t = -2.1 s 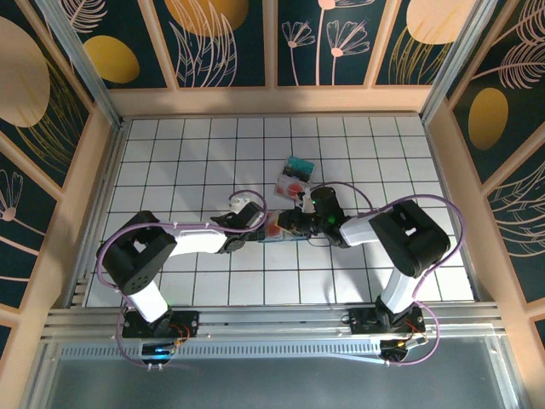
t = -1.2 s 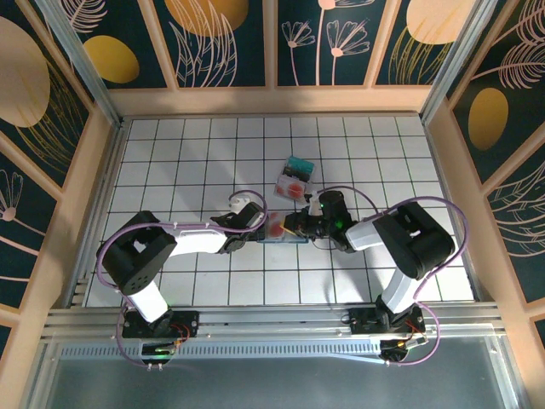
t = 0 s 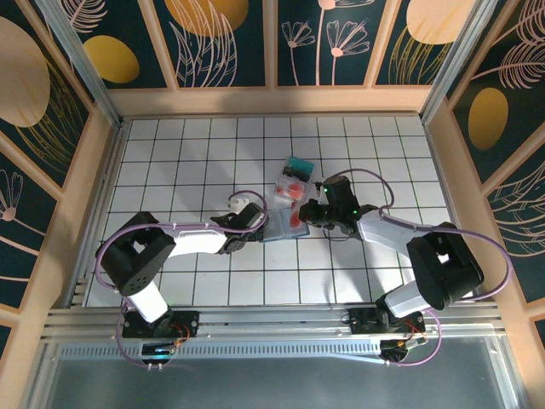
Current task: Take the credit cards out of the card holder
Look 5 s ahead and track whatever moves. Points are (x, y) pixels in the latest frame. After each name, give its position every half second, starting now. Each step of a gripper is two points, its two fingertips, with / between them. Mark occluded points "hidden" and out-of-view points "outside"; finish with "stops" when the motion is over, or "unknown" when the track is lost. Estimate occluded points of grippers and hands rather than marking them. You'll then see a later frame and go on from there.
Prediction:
red and white card: (296, 215) (299, 187) (296, 179) (292, 174) (290, 177) (289, 181) (288, 185) hidden hidden hidden (290, 186)
robot's left gripper: (227, 225)/(255, 224) (218, 219)/(246, 220) (217, 210)/(247, 210) (212, 210)/(241, 207) (212, 210)/(242, 207) (212, 210)/(241, 206) (212, 210)/(241, 206) (212, 210)/(241, 206) (206, 211)/(234, 203) (196, 220)/(224, 208) (194, 223)/(221, 211)
robot's right gripper: (300, 215)/(300, 215) (302, 189)/(302, 189) (301, 181)/(301, 181) (298, 175)/(298, 175) (297, 183)/(297, 183) (293, 184)/(293, 184) (292, 188)/(292, 188) (292, 183)/(295, 179) (294, 188)/(304, 186) (269, 225)/(280, 223) (259, 225)/(276, 223)

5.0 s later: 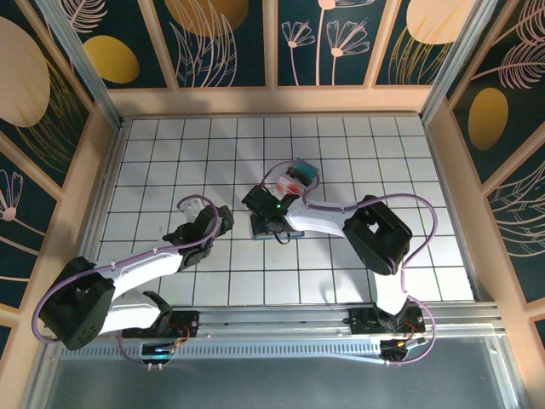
blue card holder: (278, 223) (280, 227) (281, 230) (282, 233) (282, 233) (282, 233) (282, 233) (283, 234) (290, 235) stops
robot's left gripper: (194, 223)/(221, 211) (194, 224)/(221, 212) (197, 219)/(224, 208) (199, 217)/(226, 206) (201, 214)/(229, 204) (204, 208)/(232, 199) (208, 208)/(236, 201) (214, 209)/(241, 203) (224, 225)/(253, 223) (233, 228)/(261, 232) (236, 228)/(264, 233)
robot's right gripper: (260, 225)/(276, 222) (262, 227)/(274, 225) (272, 237)/(281, 235) (281, 233)/(294, 232) (296, 231)/(306, 231) (308, 234)/(311, 234) (292, 235)/(294, 235) (294, 242)/(295, 242) (304, 241)/(305, 241) (296, 231)/(302, 232) (289, 231)/(294, 233)

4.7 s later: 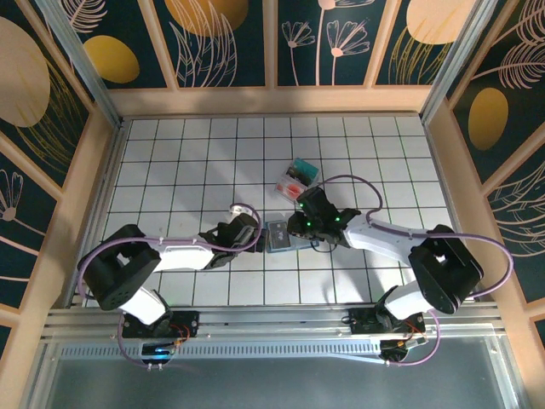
robot's right gripper: (291, 227)/(297, 228) (287, 233)/(292, 234) (285, 234)/(290, 235) (284, 232)/(289, 233) (284, 231)/(289, 233) (283, 231)/(288, 233) (280, 232)/(284, 233) (282, 232)/(284, 233) (283, 231)/(285, 232) (289, 232)/(289, 232) (290, 229)/(290, 229)

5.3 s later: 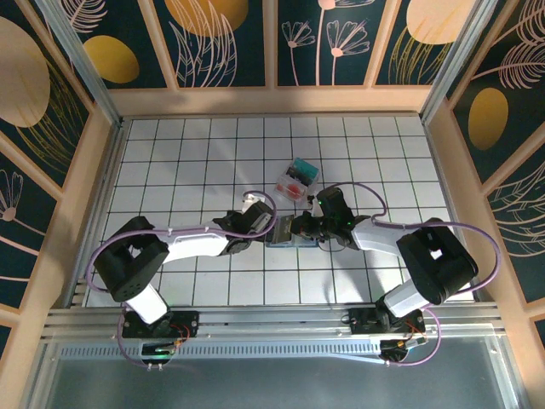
black card: (284, 229) (284, 230) (284, 229) (285, 229) (287, 229) (287, 231) (284, 231) (294, 226) (298, 205) (295, 175) (295, 171)
robot's left gripper: (240, 217)/(269, 223) (243, 217)/(271, 223) (240, 216)/(268, 223) (239, 217)/(267, 223) (234, 221)/(262, 227) (240, 222)/(268, 229) (243, 222)/(270, 230) (237, 220)/(265, 228) (233, 214)/(261, 224) (229, 207)/(259, 212) (226, 212)/(256, 215)
robot's right gripper: (290, 229)/(290, 229) (289, 231)/(289, 231) (288, 229)/(290, 230) (292, 230)/(292, 230) (292, 230)/(292, 230) (293, 231)/(293, 231) (288, 229)/(293, 232) (295, 226)/(295, 226) (301, 210)/(301, 210) (301, 177)/(301, 177) (303, 169)/(303, 169)

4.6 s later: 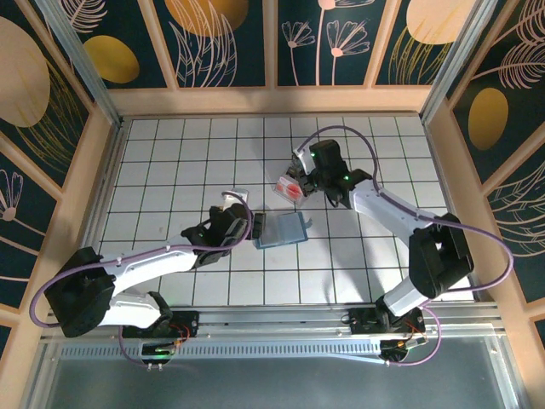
robot's left gripper: (227, 209)/(258, 214) (226, 212)/(256, 215) (226, 212)/(256, 215) (225, 212)/(256, 216) (225, 212)/(255, 215) (225, 211)/(255, 214) (202, 211)/(232, 204) (195, 220)/(223, 209) stops
robot's right gripper: (303, 174)/(303, 174) (302, 170)/(302, 170) (302, 176)/(302, 176) (300, 179)/(301, 179) (296, 175)/(298, 173) (297, 170)/(303, 165) (292, 193)/(304, 189) (266, 241)/(282, 236) (261, 240)/(279, 235) (260, 240)/(278, 235) (263, 239)/(273, 237)

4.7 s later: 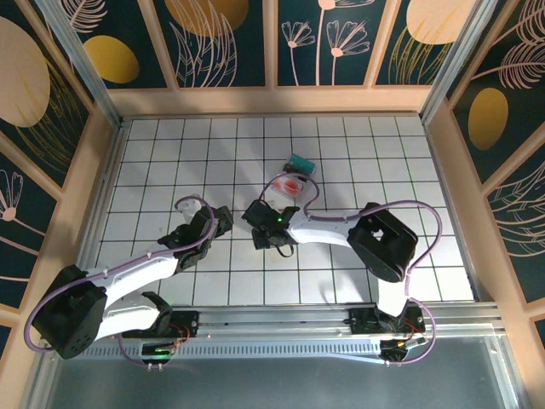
robot's left gripper: (195, 223)/(222, 211) (196, 221)/(223, 211) (201, 216)/(230, 208) (203, 215)/(232, 208) (204, 212)/(233, 206) (217, 217)/(246, 215) (226, 228)/(256, 231) stops
robot's right gripper: (261, 239)/(276, 236) (264, 241)/(273, 239) (265, 245)/(276, 243) (268, 242)/(279, 241) (277, 237)/(290, 236) (296, 227)/(308, 227) (301, 217)/(309, 217) (281, 232)/(286, 232) (276, 236)/(283, 236) stops

